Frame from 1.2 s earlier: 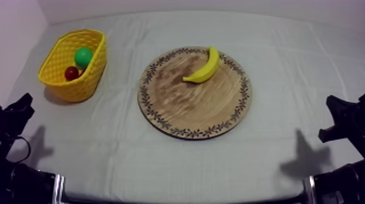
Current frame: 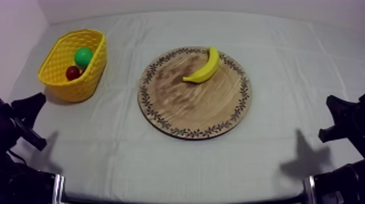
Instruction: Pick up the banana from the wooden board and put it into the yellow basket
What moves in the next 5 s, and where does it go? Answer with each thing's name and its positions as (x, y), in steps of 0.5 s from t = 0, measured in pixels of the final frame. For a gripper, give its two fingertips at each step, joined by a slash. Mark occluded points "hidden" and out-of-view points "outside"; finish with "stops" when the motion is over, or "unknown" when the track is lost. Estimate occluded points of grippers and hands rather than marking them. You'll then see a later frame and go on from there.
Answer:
robot's left gripper: (47, 100)/(47, 100) (47, 67)/(47, 67) (93, 22)/(93, 22) outside (196, 13)/(197, 14) (185, 8)/(205, 22) (189, 12)/(221, 37) (190, 38)/(217, 62) (195, 50)/(220, 73) (197, 57)/(221, 77) (204, 62)/(219, 75)

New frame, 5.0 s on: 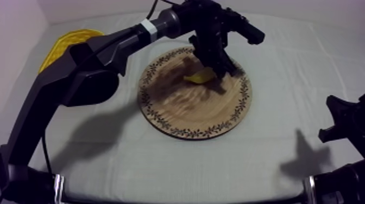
yellow banana: (206, 70) (204, 68) (206, 50) (201, 33) (158, 24) (96, 21) (52, 34) (60, 58) (74, 67) (77, 68) (77, 68)
robot's left gripper: (204, 62)/(219, 75) (203, 65)/(213, 73) (206, 47)/(217, 55) (210, 27)/(223, 36) (163, 15)/(176, 20) (91, 13)/(103, 13) (54, 28)/(67, 26) (62, 57)/(74, 56) (67, 62)/(87, 61) (60, 50)/(87, 48) (42, 31)/(65, 28)

